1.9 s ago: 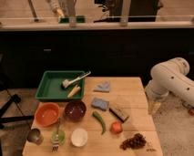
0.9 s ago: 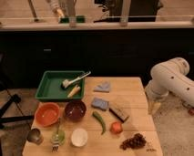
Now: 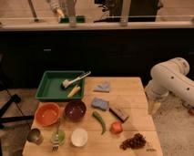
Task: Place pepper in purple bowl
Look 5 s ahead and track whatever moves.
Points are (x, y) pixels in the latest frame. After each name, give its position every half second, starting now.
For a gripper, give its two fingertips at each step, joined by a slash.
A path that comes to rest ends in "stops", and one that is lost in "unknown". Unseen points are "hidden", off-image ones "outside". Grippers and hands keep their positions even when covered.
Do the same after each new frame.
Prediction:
robot's right gripper: (150, 113)/(144, 91) (150, 113)/(144, 92) (150, 114)/(144, 92) (137, 119)/(134, 97) (127, 126)/(129, 104) (127, 126)/(129, 103) (115, 128)/(120, 108) (106, 130)/(110, 110) (102, 131)/(107, 112) (100, 132)/(106, 113) (98, 132)/(104, 114)

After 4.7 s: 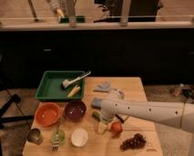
green pepper: (100, 121) (100, 121) (100, 121) (100, 121) (101, 126) (101, 124) (101, 119) (102, 112) (95, 108) (91, 108) (86, 107)
robot's right gripper: (99, 132)/(105, 113) (98, 132)/(104, 114) (98, 133)/(104, 115) (99, 129)/(102, 120) (101, 125)/(101, 124) (100, 123)/(101, 122) (101, 119)/(101, 118) (101, 112)/(102, 111) (95, 107)/(95, 106) (91, 107)/(91, 106) (89, 106)/(89, 105)

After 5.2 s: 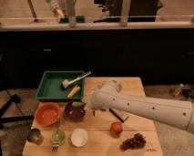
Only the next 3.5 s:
green pepper: (85, 106) (77, 104) (74, 103) stops
robot's right gripper: (85, 105)/(85, 104) (77, 103)/(77, 102) (74, 103)/(74, 101) (73, 103)/(73, 102) (75, 104)/(75, 102) (75, 104)/(75, 102) (75, 103)/(75, 102) (75, 107)/(75, 99)

